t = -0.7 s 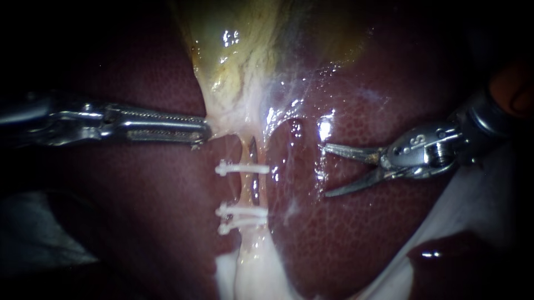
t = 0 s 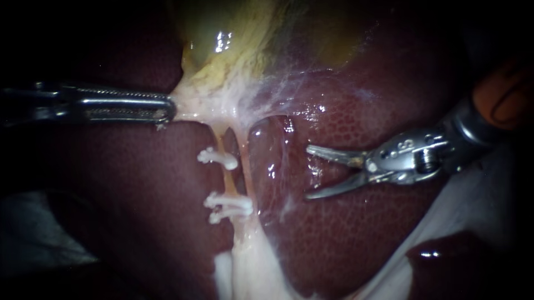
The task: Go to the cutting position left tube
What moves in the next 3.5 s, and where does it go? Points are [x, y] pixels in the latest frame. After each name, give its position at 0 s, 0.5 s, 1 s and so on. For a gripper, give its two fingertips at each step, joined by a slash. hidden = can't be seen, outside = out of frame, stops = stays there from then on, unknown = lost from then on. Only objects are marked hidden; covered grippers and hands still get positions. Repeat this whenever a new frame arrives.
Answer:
right gripper: [307, 148]/[305, 197] [278, 157]/[276, 202] [249, 166]/[246, 207] [233, 167]/[230, 206] [216, 169]/[214, 208] [195, 172]/[193, 210] [177, 172]/[174, 210] [169, 175]/[167, 214]

